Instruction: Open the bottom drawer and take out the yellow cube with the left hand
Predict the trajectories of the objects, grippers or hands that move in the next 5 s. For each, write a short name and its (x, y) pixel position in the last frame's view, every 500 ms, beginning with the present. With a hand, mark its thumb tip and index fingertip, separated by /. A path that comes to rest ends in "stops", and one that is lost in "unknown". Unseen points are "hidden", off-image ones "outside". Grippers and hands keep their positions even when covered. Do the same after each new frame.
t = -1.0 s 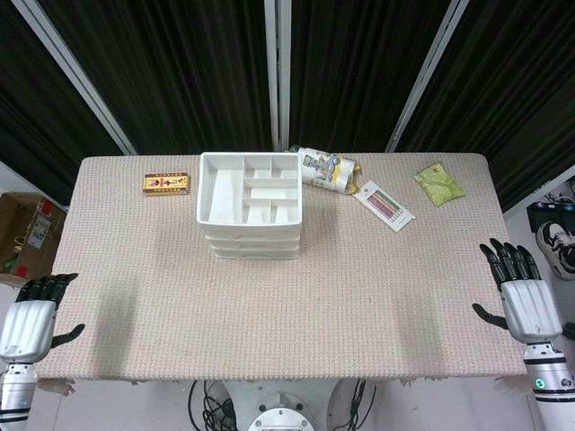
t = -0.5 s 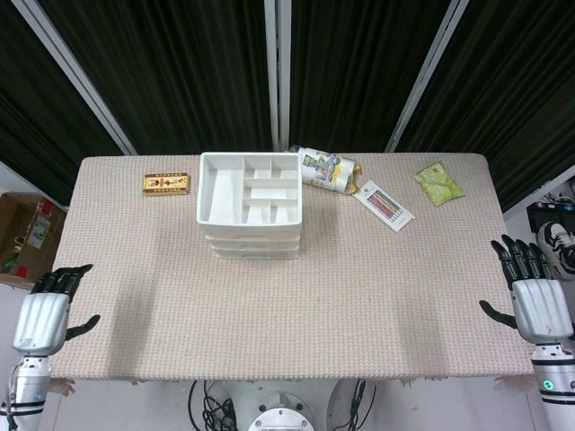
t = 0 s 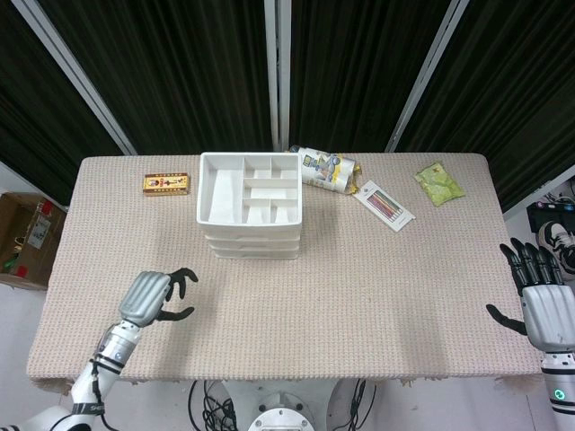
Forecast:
clear plastic drawer: (257, 237) (257, 237) (257, 237) (257, 237) (257, 237) (257, 238) (258, 242) (259, 244) (259, 244) (259, 244) (260, 253)
left robot hand: (193, 309)/(197, 280) (240, 291)/(241, 266) (262, 280)/(258, 260) (266, 270)/(263, 256) (264, 264)/(265, 255) (262, 263)/(267, 257) (261, 273)/(265, 263) (259, 287)/(259, 269) (252, 279)/(259, 251) (252, 282)/(261, 255) (252, 289)/(261, 270)

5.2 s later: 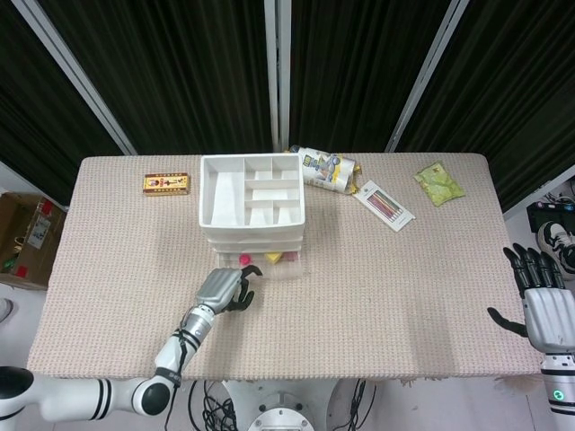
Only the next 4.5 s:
yellow cube: (273, 254) (276, 273) (277, 280) (279, 281) (279, 281) (279, 282) (257, 283) (216, 280) (193, 275) (192, 277)
clear plastic drawer: (261, 256) (262, 277) (264, 282) stops
left robot hand: (252, 292)/(261, 275) (252, 316)/(263, 299) (253, 324)/(268, 295) (259, 306)/(275, 274) (265, 291)/(281, 264) (269, 292)/(284, 268) (250, 290)/(261, 269) (210, 287)/(216, 269) (180, 281)/(182, 257) (127, 275)/(119, 226)

